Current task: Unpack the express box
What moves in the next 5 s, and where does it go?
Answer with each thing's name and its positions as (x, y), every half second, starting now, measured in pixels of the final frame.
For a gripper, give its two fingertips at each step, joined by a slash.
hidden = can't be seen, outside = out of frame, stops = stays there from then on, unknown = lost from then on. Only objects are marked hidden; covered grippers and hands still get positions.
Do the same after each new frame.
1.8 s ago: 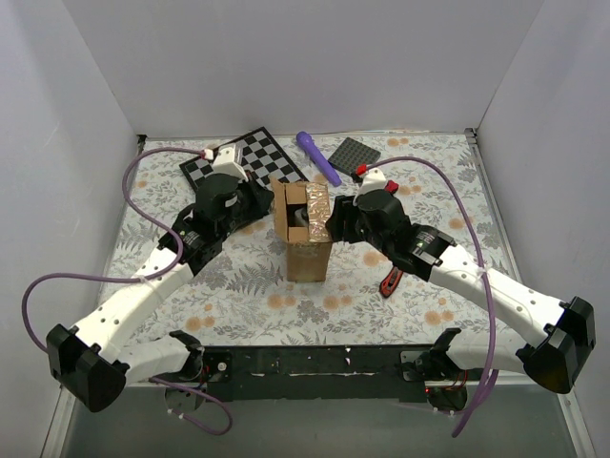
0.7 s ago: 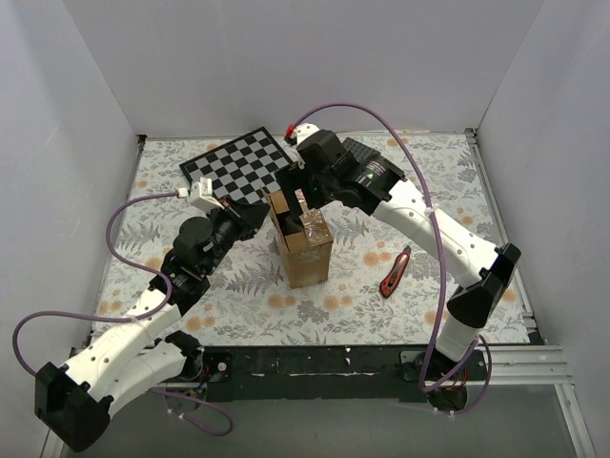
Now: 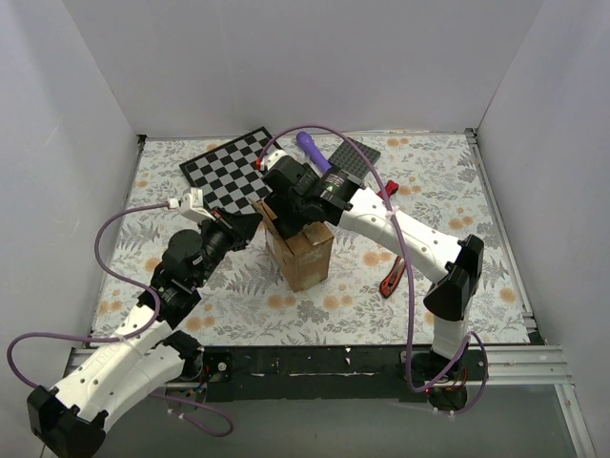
robot's left gripper: (260, 214)/(261, 213) (257, 220)/(258, 219) (256, 225)/(258, 224) (251, 234)/(254, 232) (227, 214)/(246, 202) (246, 175)/(267, 163) (284, 169)/(299, 163) (285, 197)/(298, 195) (272, 217)/(287, 214) (253, 216)/(276, 206) (259, 218)/(282, 207)
robot's right gripper: (297, 219)/(318, 201) (300, 217)/(312, 205) (304, 211)/(304, 211) (305, 210)/(305, 210) (297, 215)/(315, 198) (305, 222)/(324, 206) (308, 228)/(328, 212) (309, 226)/(329, 210) (307, 224)/(328, 208) (299, 230)/(319, 212) (290, 234)/(309, 213)

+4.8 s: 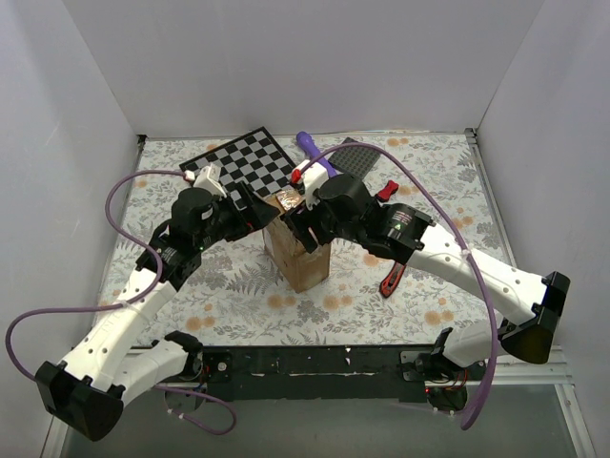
robot's left gripper: (254, 220)/(278, 209) (261, 222)/(282, 212) (269, 218)/(272, 217) (267, 222)/(269, 221) (268, 222)/(270, 221) (269, 221)/(271, 220) (268, 222)/(270, 221) (264, 225)/(271, 222) (257, 214)/(278, 205) (235, 188)/(262, 175) (221, 164)/(248, 149)
robot's right gripper: (295, 233)/(315, 214) (287, 237)/(305, 215) (287, 233)/(305, 210) (292, 223)/(309, 202) (301, 223)/(312, 206) (306, 214)/(306, 214) (307, 214)/(307, 214) (306, 215)/(306, 215) (298, 220)/(313, 200) (356, 220)/(382, 213) (382, 270)/(406, 275)

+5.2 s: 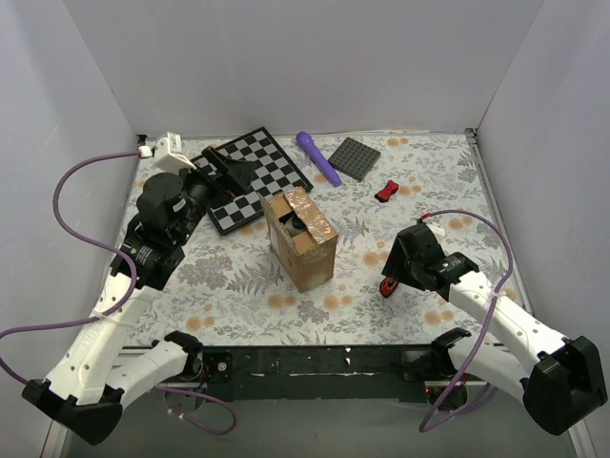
red and black utility knife: (395, 272) (395, 272) (391, 271) (388, 270) (388, 270) (388, 270) (389, 270) (384, 260) (374, 238) (369, 229) (368, 229)
robot's left gripper: (227, 175)/(253, 161) (232, 183)/(258, 171) (231, 184)/(257, 172) (255, 167)/(276, 162) (268, 196)/(285, 188) (259, 207)/(275, 199) (259, 209)/(275, 199) (261, 209)/(279, 198) (303, 192)/(320, 184) (350, 204)/(373, 200) (362, 210)/(375, 209)
robot's right gripper: (385, 270)/(404, 278) (387, 275)/(407, 285) (391, 275)/(396, 277) (389, 232)/(389, 232) (375, 262)/(403, 265) (378, 264)/(401, 266) (380, 265)/(395, 266) (385, 259)/(395, 260) (366, 225)/(376, 223) (360, 227)/(369, 221) (358, 227)/(367, 221)

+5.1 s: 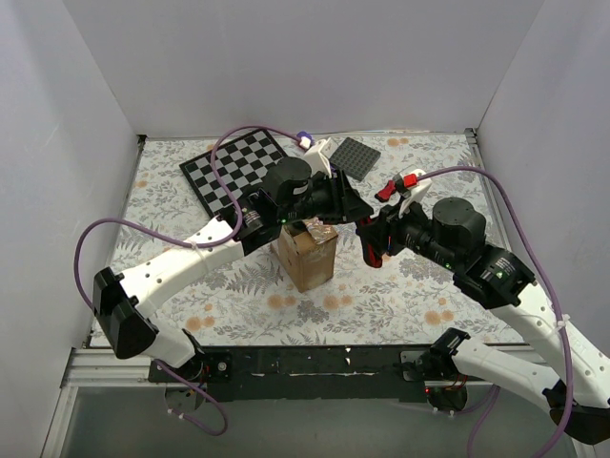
red and black utility knife: (368, 229) (358, 226) (340, 214) (341, 223) (342, 229) (344, 230) (347, 231) (349, 232) (351, 233) stops
robot's left gripper: (365, 209)/(372, 209) (358, 204)/(362, 204) (338, 188)/(341, 188) (338, 200)/(340, 200) (339, 203)/(340, 203) (308, 185)/(324, 182) (223, 182)/(237, 170) (252, 201)/(264, 192) (264, 216)/(273, 210) (263, 230)/(270, 224) (235, 205)/(251, 193)
robot's right gripper: (358, 228)/(367, 222) (351, 233)/(377, 216) (352, 235)/(372, 224) (343, 228)/(355, 223) (331, 226)/(334, 224) (350, 232)/(353, 229) (361, 266)/(366, 265) (362, 268)/(367, 267) (347, 263)/(351, 264) (337, 256)/(341, 257) (345, 246)/(349, 247)

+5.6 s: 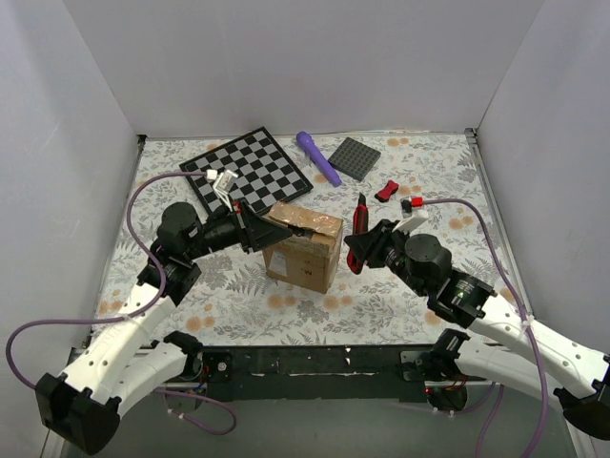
brown cardboard box: (303, 247) (301, 248) (300, 248) (298, 249) (297, 249) (295, 250) (293, 250) stops
red and black utility knife: (358, 236) (357, 240) (355, 244) (353, 249) (351, 253) (350, 257) (348, 262) (346, 266) (345, 270) stops
robot's left gripper: (291, 230)/(291, 230) (304, 219)/(310, 219) (285, 193)/(302, 191) (240, 224)/(262, 209) (261, 231)/(282, 223) (270, 229)/(277, 227) (268, 235)/(274, 232) (253, 229)/(259, 226) (251, 233)/(256, 231) stops
robot's right gripper: (347, 237)/(352, 237) (347, 243)/(352, 242) (353, 247)/(358, 246) (356, 246)/(361, 245) (360, 253)/(365, 253) (351, 262)/(356, 262) (353, 267)/(357, 268) (342, 277)/(345, 278) (336, 274)/(337, 276) (331, 277)/(333, 279) (331, 276)/(333, 278)

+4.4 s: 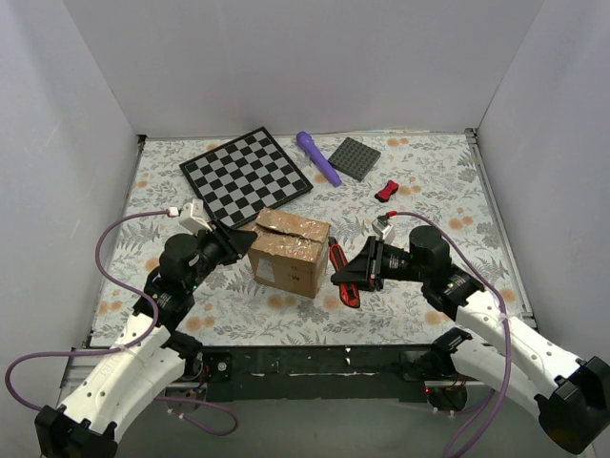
robot's right gripper: (332, 277)/(333, 280) (330, 276)/(332, 279) (333, 275)/(334, 277) (330, 275)/(332, 278) (329, 276)/(330, 278) (326, 278)/(328, 281) (325, 289)/(327, 292) (329, 295)/(331, 297) (332, 285)/(334, 288) (328, 277)/(329, 280) (327, 279)/(329, 281)

